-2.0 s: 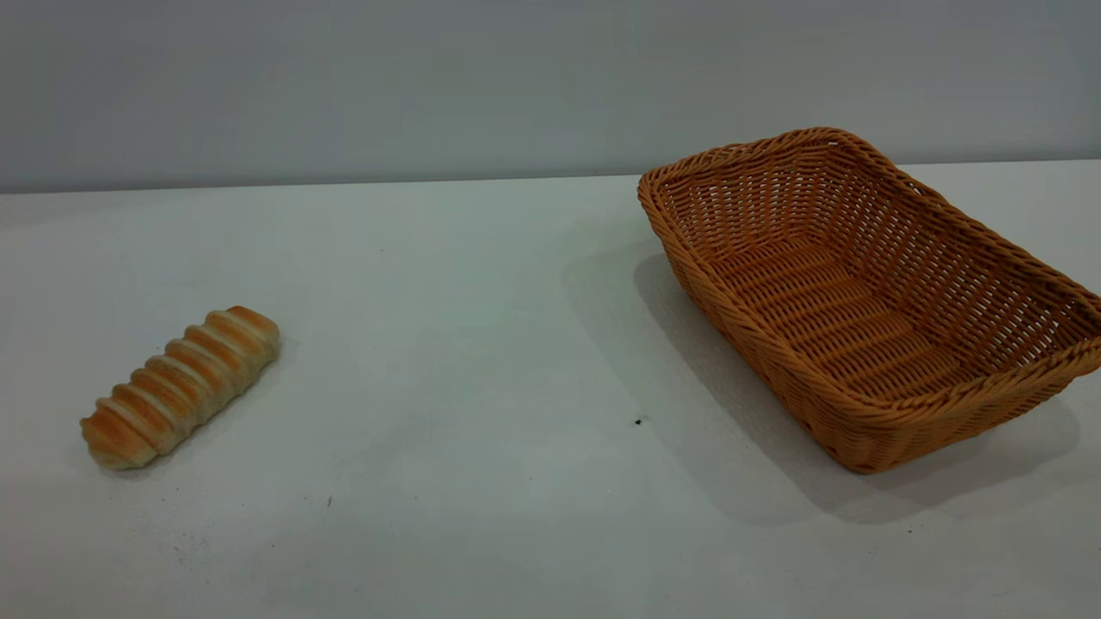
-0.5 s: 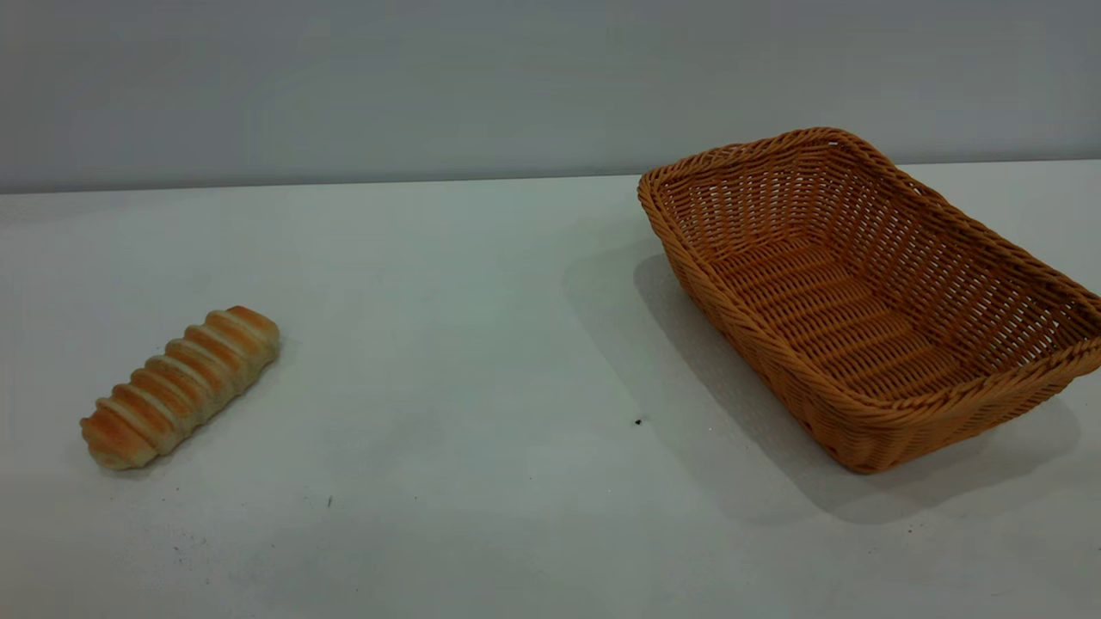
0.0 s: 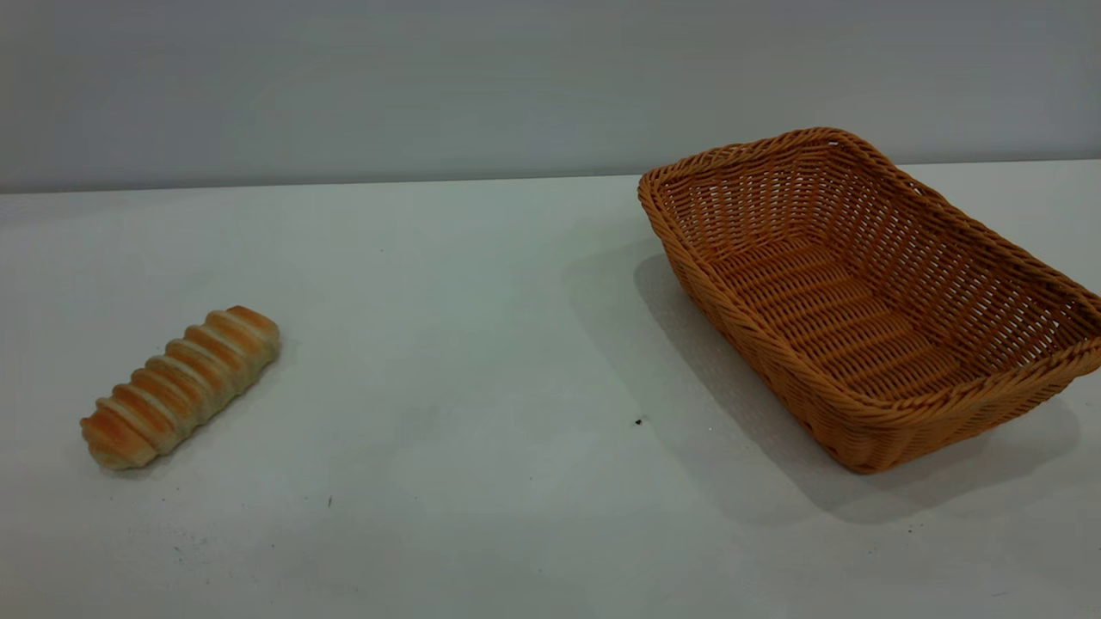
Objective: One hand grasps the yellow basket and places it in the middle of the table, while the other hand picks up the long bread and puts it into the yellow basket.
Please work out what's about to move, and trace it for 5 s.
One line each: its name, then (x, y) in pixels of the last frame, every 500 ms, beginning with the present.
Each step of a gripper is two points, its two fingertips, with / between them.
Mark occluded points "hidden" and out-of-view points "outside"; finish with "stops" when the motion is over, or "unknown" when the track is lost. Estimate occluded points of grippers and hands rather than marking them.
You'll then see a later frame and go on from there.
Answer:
yellow-brown wicker basket: (869, 299) (869, 299) (869, 299) (869, 299) (869, 299) (869, 299) (869, 299) (780, 322) (715, 329) (563, 353) (535, 373)
robot's right gripper: outside outside outside (1095, 218)/outside (1070, 290)/outside (998, 338)/(1086, 392) (973, 371)/(1054, 420) (992, 384)/(1003, 391) (929, 312)/(940, 317) (766, 318)/(776, 321) (710, 306)/(773, 320)

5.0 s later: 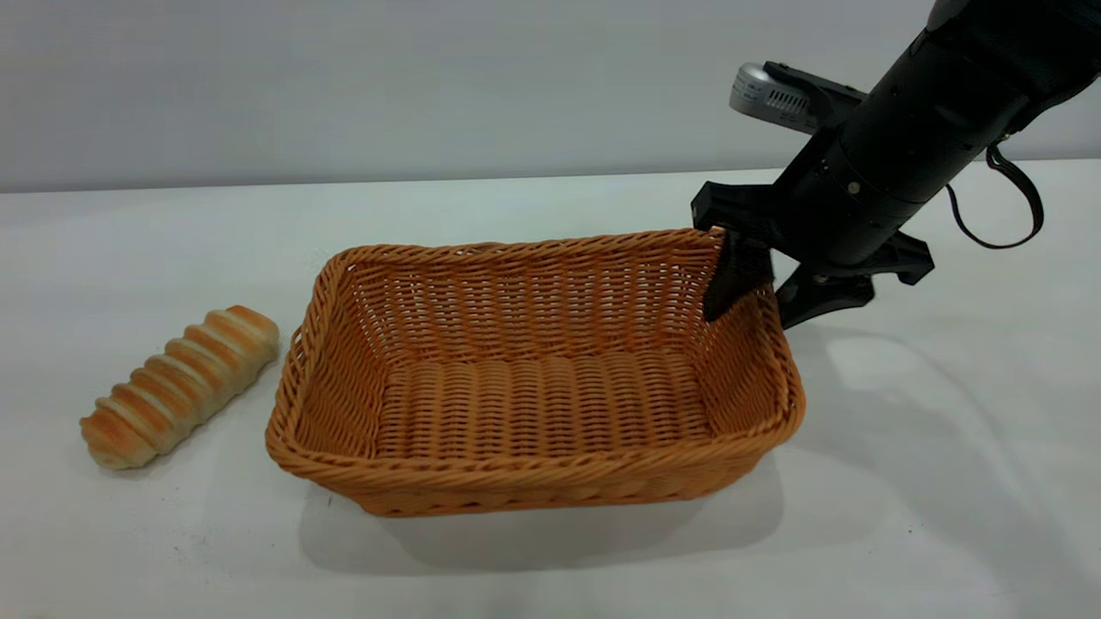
long ridged bread: (181, 387) (181, 387) (181, 387) (181, 387) (181, 387) (179, 385) (135, 344) (175, 324) (324, 330) (467, 336) (473, 340)
robot's left gripper: outside outside outside/(80, 251) (84, 337)/(157, 357) (99, 348)/(167, 363) (139, 383)/(202, 400) (155, 390)/(165, 392) (79, 211)/(90, 213) (329, 171)/(339, 174) (430, 254)/(484, 274) (393, 263)/(458, 294)
robot's right gripper: (715, 308)/(768, 320) (705, 265)/(773, 269) (711, 93)/(775, 94) (711, 62)/(776, 65) (710, 68)/(774, 69) (710, 68)/(773, 69) (711, 68)/(773, 69) (713, 71)/(770, 70) (713, 71)/(770, 69) (714, 70)/(770, 67) (736, 35)/(792, 26)

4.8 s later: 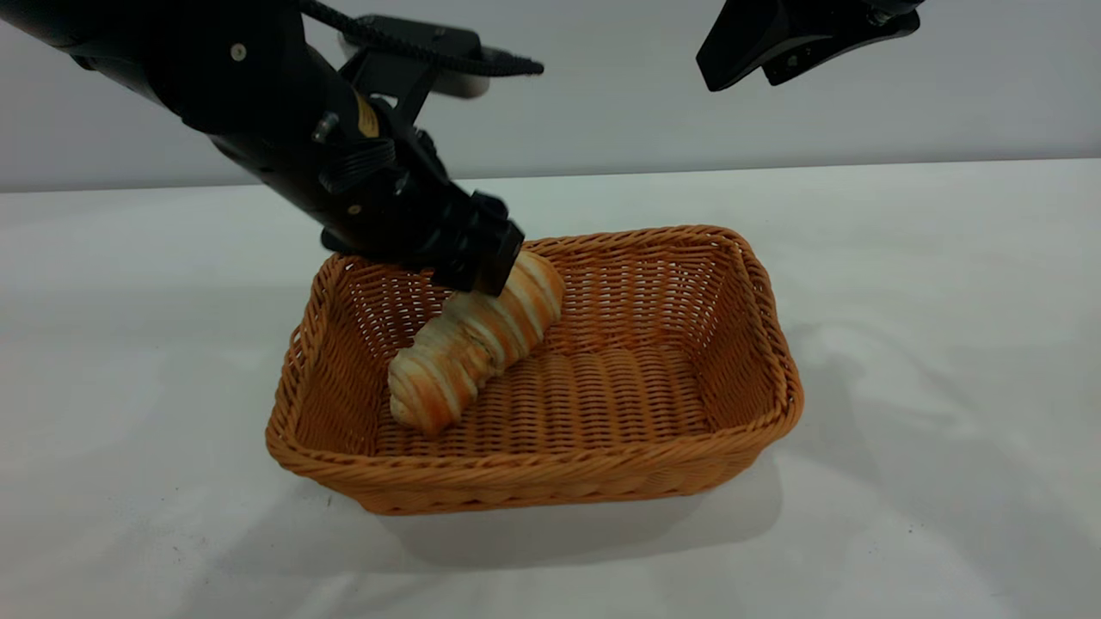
robot's left gripper: (425, 254)/(502, 278) (338, 150)/(402, 183) outside outside outside outside outside outside outside outside outside
robot's right gripper: (714, 70)/(771, 66) outside outside outside outside outside outside outside outside outside outside

